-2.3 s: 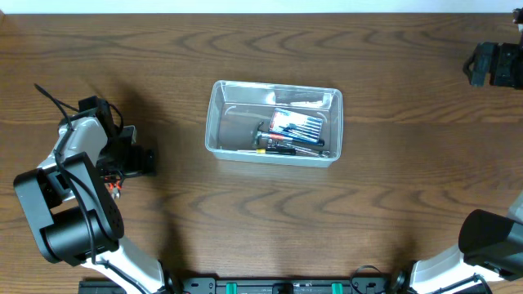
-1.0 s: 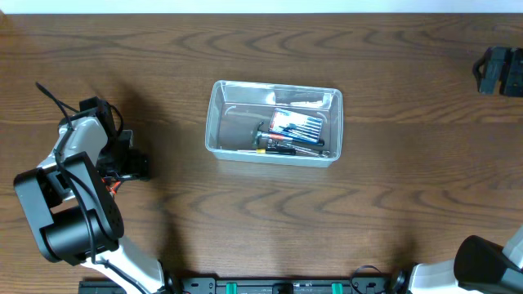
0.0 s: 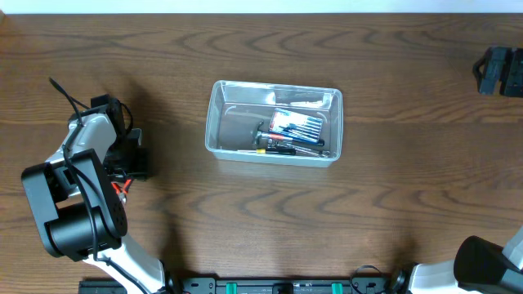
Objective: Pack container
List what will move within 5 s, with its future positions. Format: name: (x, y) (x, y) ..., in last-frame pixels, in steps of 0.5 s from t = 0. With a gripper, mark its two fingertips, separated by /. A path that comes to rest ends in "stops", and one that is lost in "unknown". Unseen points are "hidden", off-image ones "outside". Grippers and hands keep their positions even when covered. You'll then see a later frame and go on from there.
red-handled pliers: (122, 189) (124, 190) (129, 189) (133, 152) hidden hidden (258, 147) (256, 151) stops
clear plastic container: (274, 123) (274, 123) (274, 123) (274, 123) (274, 123) (274, 124) (274, 126) (273, 132) stops
robot's left gripper: (128, 180)/(142, 180) (132, 181)/(139, 180) (134, 180)/(135, 180) (141, 144)/(142, 144) (231, 86)/(231, 86) (274, 130)/(275, 130) (265, 137)/(272, 156) (248, 89)/(266, 126) (203, 102)/(230, 113) (226, 122)/(229, 123) (231, 125)/(233, 125)

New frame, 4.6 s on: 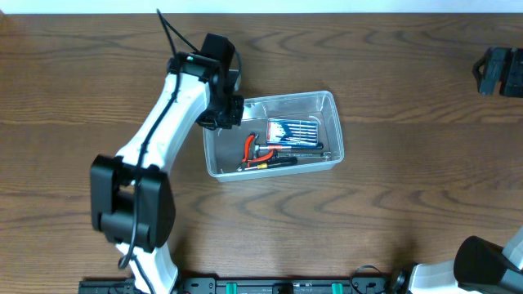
robot's left gripper: (227, 124)/(230, 124) (230, 124)/(232, 124) (229, 117)/(231, 117) (228, 110)/(230, 110) (225, 104)/(227, 104) (216, 104)/(229, 109) (176, 70)/(220, 83) (126, 86)/(174, 90) (113, 133)/(167, 136) (100, 161)/(153, 156) (100, 165)/(153, 159)
robot's right gripper: (477, 68)/outside (477, 68)/outside (477, 68)/outside (477, 68)/outside (477, 68)/outside (472, 72)/outside (430, 44)/(485, 35) (393, 58)/(438, 49) (411, 99)/(466, 90) (395, 156)/(443, 154) (395, 156)/(443, 154)

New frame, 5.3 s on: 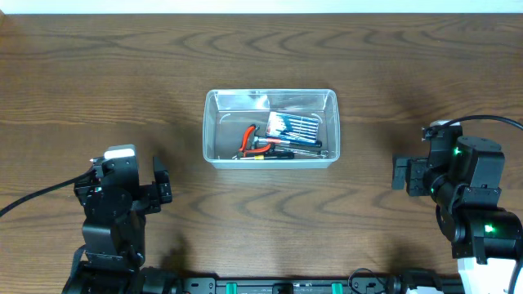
robot's left gripper: (100, 165)/(153, 160) (100, 165)/(153, 160) (100, 165)/(153, 160) (100, 165)/(153, 160) (100, 165)/(153, 160) (100, 165)/(153, 160) (107, 188)/(159, 184) (137, 168)/(184, 171) (153, 163)/(197, 170) (159, 162)/(202, 172) (160, 162)/(203, 172)
robot's right gripper: (395, 157)/(443, 154) (394, 182)/(444, 179) (386, 158)/(435, 155) (377, 165)/(423, 161) stops

